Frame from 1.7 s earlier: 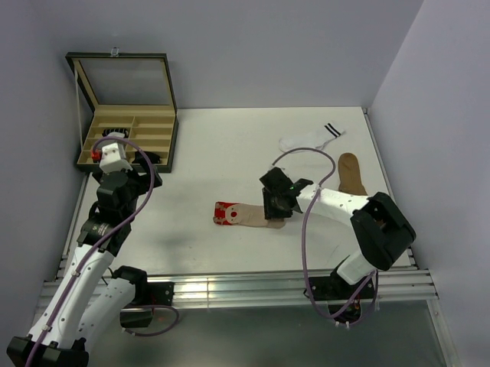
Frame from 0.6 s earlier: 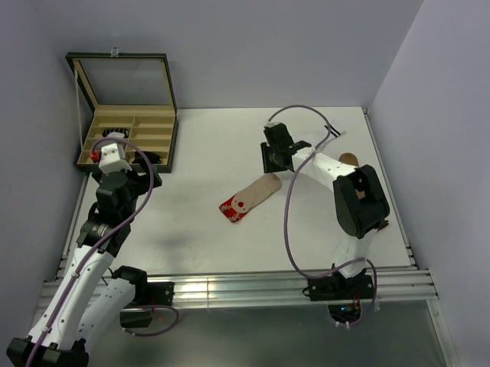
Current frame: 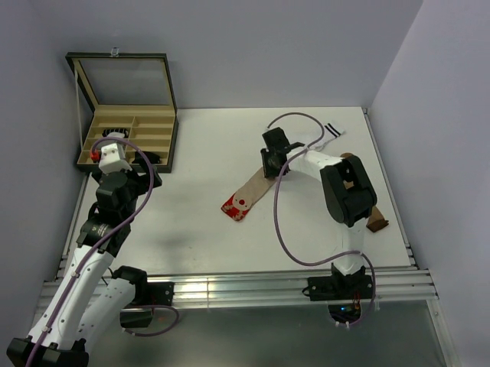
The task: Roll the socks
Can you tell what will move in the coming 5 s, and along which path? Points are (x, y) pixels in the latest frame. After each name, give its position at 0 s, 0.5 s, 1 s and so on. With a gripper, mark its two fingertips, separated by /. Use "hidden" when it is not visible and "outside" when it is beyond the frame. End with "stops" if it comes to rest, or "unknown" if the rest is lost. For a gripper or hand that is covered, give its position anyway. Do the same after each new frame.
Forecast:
robot's left gripper: (125, 174)/(153, 165) (126, 174)/(154, 166) (127, 174)/(155, 166) (127, 174)/(155, 165) (127, 174)/(155, 165) (127, 174)/(155, 165) (133, 173)/(161, 165) (161, 179)/(185, 172) (185, 195)/(204, 188) (201, 208)/(212, 204) (212, 204)/(221, 202)
robot's right gripper: (267, 176)/(273, 175) (247, 181)/(256, 176) (230, 220)/(239, 209) (234, 222)/(241, 213) (235, 221)/(241, 212) (236, 215)/(237, 214) (227, 215)/(227, 215) (227, 203)/(227, 203) stops

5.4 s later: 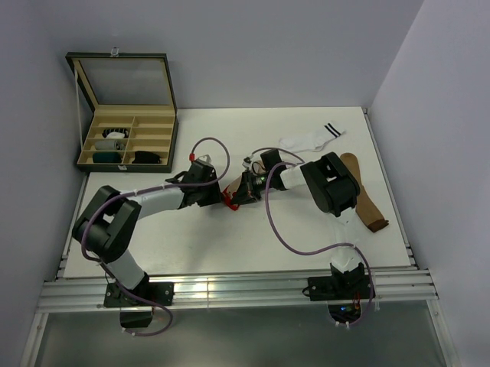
beige and red reindeer sock: (247, 184) (248, 183) (251, 182) (254, 180) (256, 180) (255, 182) (249, 186) (248, 188) (248, 187) (250, 183) (249, 181)
robot's left gripper: (215, 201)/(223, 199) (216, 197)/(224, 195) (219, 192)/(227, 190) (219, 191)/(227, 189) (220, 192)/(227, 190) (213, 195)/(221, 192) (213, 199)/(221, 197) (216, 202)/(224, 200) (219, 199)/(226, 197) (221, 195)/(228, 194) (222, 194)/(229, 193)
robot's right gripper: (231, 203)/(231, 203) (231, 201)/(231, 201) (232, 198)/(235, 199) (231, 198)/(239, 197) (232, 199)/(239, 196) (234, 200)/(234, 200) (231, 207)/(231, 207) (232, 207)/(232, 207) (231, 205)/(232, 206) (234, 197)/(240, 198) (236, 194)/(237, 194)

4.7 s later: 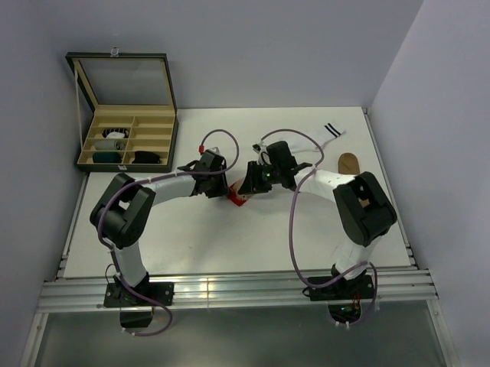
beige and red reindeer sock: (250, 182) (249, 180) (244, 174) (244, 174) (243, 176) (240, 179) (238, 183) (237, 186) (240, 187) (243, 188) (245, 189)
robot's left gripper: (222, 194)/(229, 193) (222, 194)/(229, 193) (222, 194)/(229, 192) (222, 193)/(228, 192) (222, 193)/(228, 192) (215, 196)/(226, 193) (208, 206)/(218, 201) (214, 202)/(219, 197) (216, 198)/(216, 198) stops
robot's right gripper: (239, 192)/(243, 192) (234, 201)/(235, 201) (244, 200)/(245, 200) (242, 194)/(247, 193) (241, 192)/(245, 192) (240, 193)/(240, 193) (234, 202)/(234, 202) (228, 205)/(228, 205) (224, 203)/(228, 204) (228, 208)/(235, 204) (222, 209)/(229, 203)

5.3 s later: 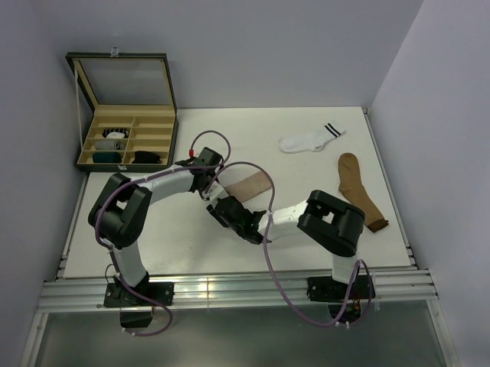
beige and red reindeer sock: (245, 190) (246, 189) (251, 187) (255, 186) (256, 186) (256, 186) (258, 185) stops
robot's left gripper: (219, 198)/(219, 197) (218, 197)/(220, 196) (207, 188)/(216, 181) (217, 193)/(226, 185) (226, 194)/(234, 187) (232, 191)/(234, 189) (233, 189)/(233, 189) (232, 190)/(232, 190) (231, 189)/(231, 189) (219, 193)/(234, 184) (224, 192)/(237, 182)
robot's right gripper: (219, 211)/(225, 205) (222, 206)/(222, 206) (232, 200)/(232, 200) (243, 199)/(243, 199) (243, 199)/(243, 199) (243, 198)/(243, 198) (247, 189)/(252, 188) (236, 199)/(243, 195) (238, 200)/(238, 200) (245, 197)/(245, 197) (250, 201)/(250, 201)

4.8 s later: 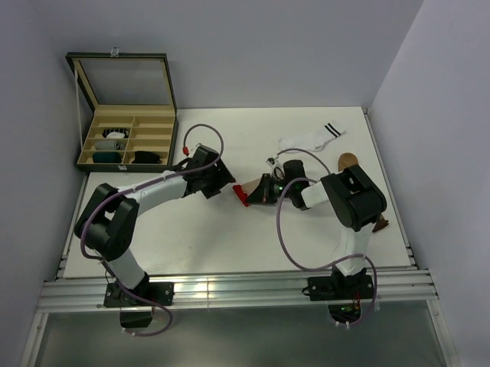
robot's left gripper: (220, 191)/(234, 180) (229, 195)/(242, 187) (236, 194)/(241, 191) (239, 193)/(241, 192) (239, 192)/(241, 191) (239, 192)/(241, 192) (238, 191)/(239, 190) (218, 198)/(228, 191) (216, 197)/(231, 185) (224, 202)/(236, 194) (232, 199)/(239, 194)

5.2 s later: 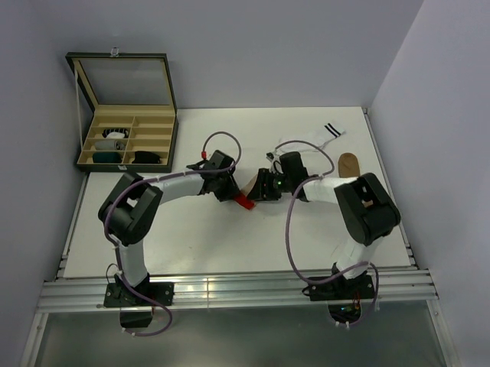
robot's left gripper: (233, 198)/(240, 194) (233, 197)/(240, 194) (233, 197)/(241, 194) (222, 199)/(238, 191) (217, 201)/(233, 190) (226, 204)/(237, 196) (237, 199)/(237, 199) stops
robot's right gripper: (247, 198)/(254, 198) (242, 202)/(250, 198) (244, 206)/(248, 202) (241, 204)/(244, 202) (239, 206)/(240, 206) (240, 206)/(241, 207) (243, 204)/(246, 205) (255, 191)/(259, 192) (252, 184)/(255, 185) (257, 188)/(264, 188) (240, 199)/(248, 195)

